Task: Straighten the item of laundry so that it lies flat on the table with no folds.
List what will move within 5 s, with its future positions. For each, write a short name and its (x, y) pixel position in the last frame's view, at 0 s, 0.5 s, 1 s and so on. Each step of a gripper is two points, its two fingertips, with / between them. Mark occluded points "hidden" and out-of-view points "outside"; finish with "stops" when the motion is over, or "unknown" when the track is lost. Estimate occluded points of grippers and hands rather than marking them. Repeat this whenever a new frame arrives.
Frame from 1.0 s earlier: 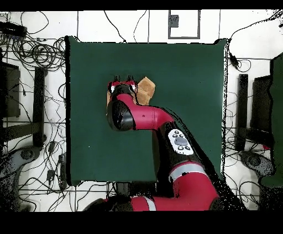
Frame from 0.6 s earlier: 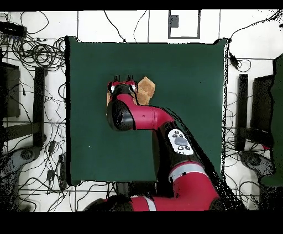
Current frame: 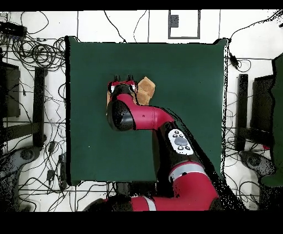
gripper: (119, 75)/(128, 75) (118, 75)/(128, 74) (117, 74)/(126, 73) (116, 72)/(124, 71) (104, 76)/(113, 74) (99, 75)/(108, 73) (99, 75)/(107, 72) (96, 74)/(105, 71) stops

